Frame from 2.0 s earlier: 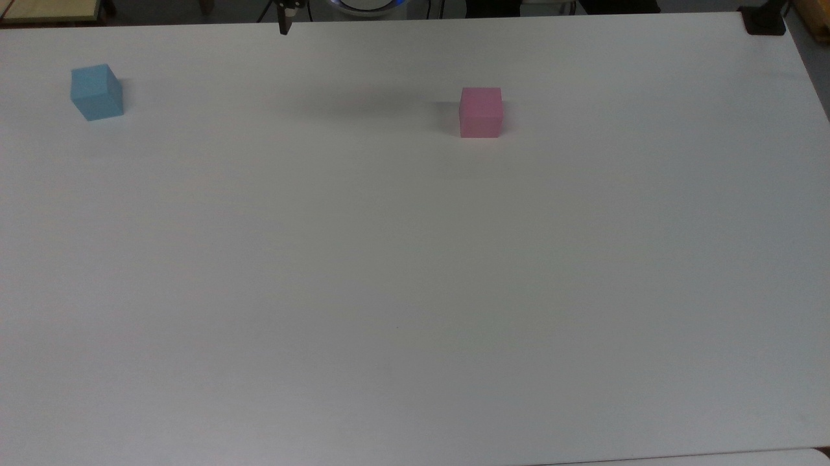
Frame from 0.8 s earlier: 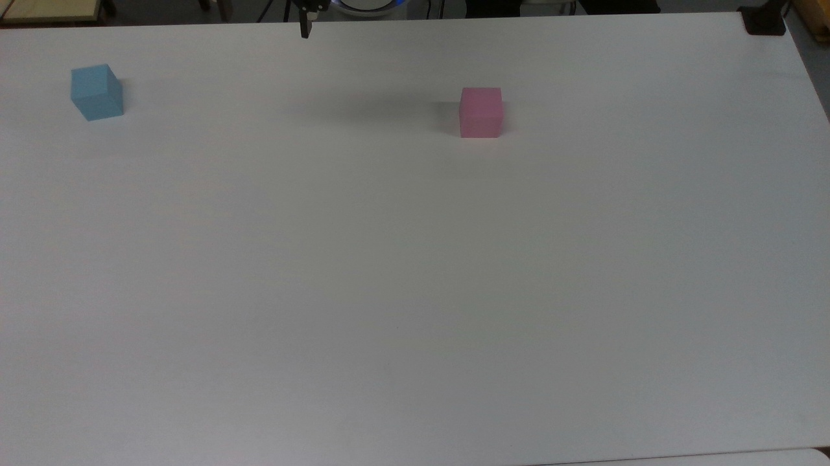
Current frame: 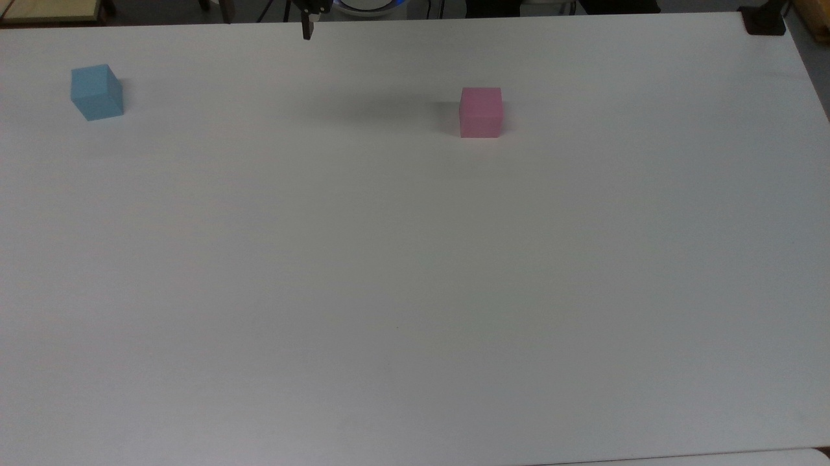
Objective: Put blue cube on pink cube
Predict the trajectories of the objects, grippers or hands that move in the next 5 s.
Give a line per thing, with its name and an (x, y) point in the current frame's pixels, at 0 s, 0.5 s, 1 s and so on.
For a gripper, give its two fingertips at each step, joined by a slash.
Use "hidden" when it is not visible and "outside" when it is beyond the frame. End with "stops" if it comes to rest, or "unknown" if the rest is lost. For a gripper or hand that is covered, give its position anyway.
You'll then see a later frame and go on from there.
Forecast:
gripper: (233, 26)/(305, 42) (233, 25)/(305, 41) (235, 23)/(307, 37) (237, 19)/(308, 33) outside outside (43, 12)/(108, 6) (38, 54)/(96, 49) (50, 74)/(106, 67) (67, 90)/(120, 82) (79, 82)/(112, 76)

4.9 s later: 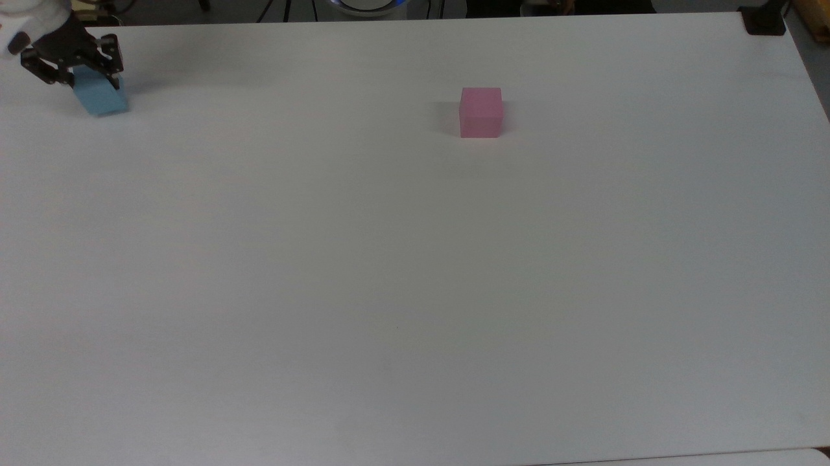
blue cube: (100, 89) (110, 18) (193, 34) (275, 30) (364, 12) (429, 8) (462, 39) (477, 64) (479, 80) (488, 79) (487, 86)
gripper: (82, 91)/(114, 86) (90, 22)/(126, 19) (173, 44)/(213, 49) (247, 35)/(289, 38) (341, 17)/(384, 14) (417, 9)/(455, 4) (446, 52)/(481, 49) (461, 72)/(495, 72) (464, 86)/(496, 88) (472, 85)/(504, 86) (474, 92)/(505, 93)

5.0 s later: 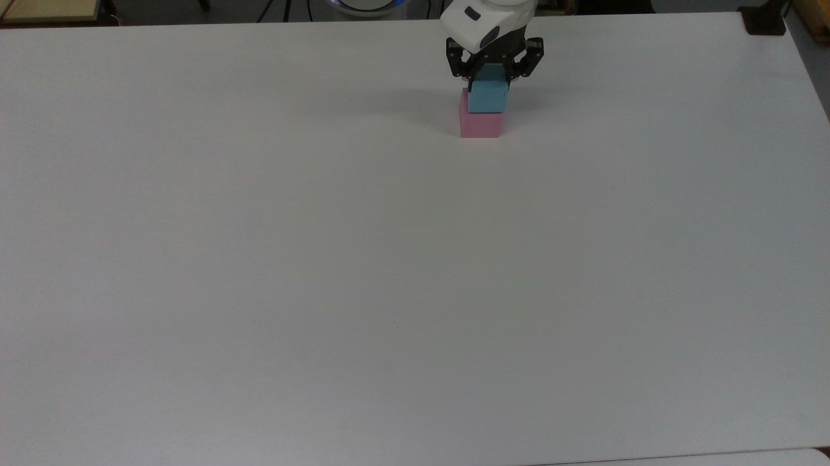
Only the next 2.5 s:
gripper: (474, 92)/(505, 93) (459, 93)/(503, 96) (445, 77)/(500, 86) (337, 10)/(404, 25) (231, 8)/(307, 17) (249, 44)/(324, 48)

